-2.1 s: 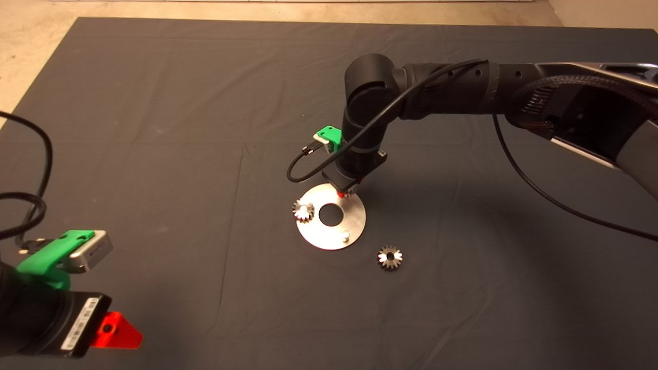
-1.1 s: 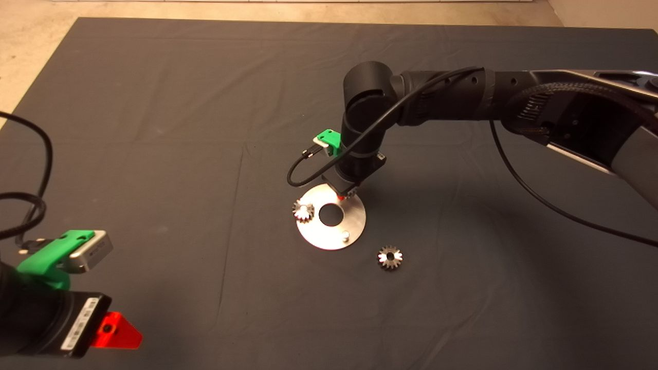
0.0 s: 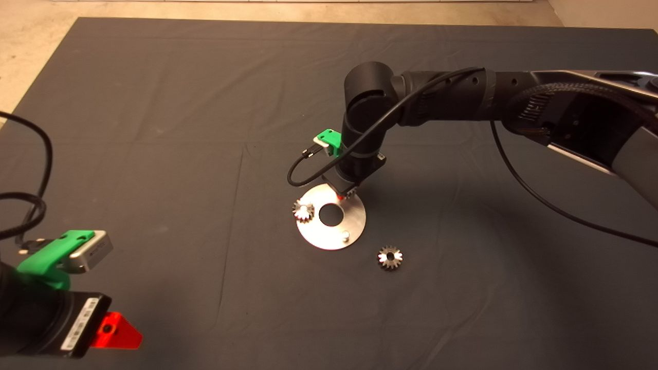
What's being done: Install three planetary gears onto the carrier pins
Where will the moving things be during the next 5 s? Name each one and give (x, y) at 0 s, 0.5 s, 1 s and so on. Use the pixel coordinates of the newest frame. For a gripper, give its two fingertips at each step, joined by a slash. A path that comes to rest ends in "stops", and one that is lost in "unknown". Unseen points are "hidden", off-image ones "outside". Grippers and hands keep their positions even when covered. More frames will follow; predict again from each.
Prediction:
robot's right gripper: (341, 195)/(356, 185) (341, 196)/(358, 183) (344, 184)/(365, 169) (365, 198)/(391, 181) (392, 260)/(420, 233) (410, 285)/(441, 252) (413, 302)/(446, 265) (396, 279)/(430, 241) (402, 275)/(434, 238) (398, 275)/(427, 238) (391, 276)/(420, 238)

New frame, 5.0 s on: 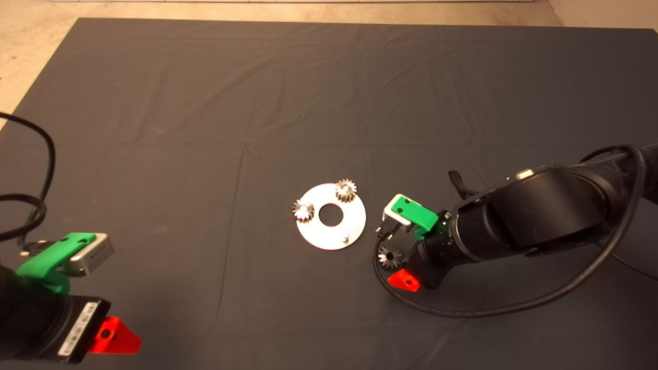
robot's left gripper: (58, 349)/(129, 349) (54, 352)/(125, 352) outside outside outside outside outside outside outside outside outside
robot's right gripper: (391, 276)/(420, 238) (381, 281)/(407, 241) (379, 276)/(402, 235) (377, 274)/(400, 233) (378, 275)/(399, 236) (380, 271)/(398, 238) (382, 269)/(398, 240) (384, 270)/(397, 245) (384, 268)/(396, 246) stops

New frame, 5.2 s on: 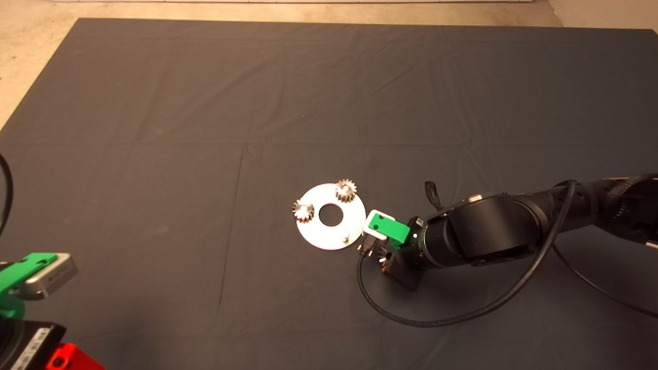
silver toothed gear: (389, 258) (386, 258) (384, 259) (374, 251) (358, 237) (354, 233) (351, 229) stops
robot's right gripper: (384, 266)/(393, 250) (385, 266)/(393, 251) (384, 266)/(392, 251) (373, 247)/(382, 232) (356, 247)/(365, 232) (350, 245)/(359, 231) (347, 242)/(356, 228) (346, 234)/(356, 220) (345, 233)/(355, 219) (347, 236)/(356, 223) (345, 239)/(355, 225)

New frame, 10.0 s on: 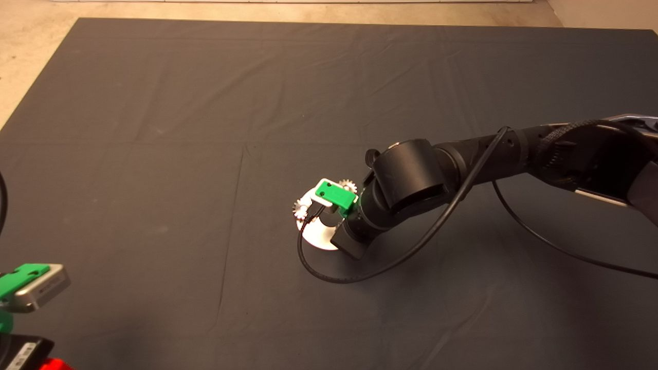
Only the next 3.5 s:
robot's right gripper: (342, 244)/(352, 230) (342, 244)/(352, 230) (342, 244)/(352, 229) (342, 245)/(353, 229) (339, 252)/(352, 231) (347, 251)/(363, 227) (390, 239)/(413, 215) (453, 261)/(492, 245)

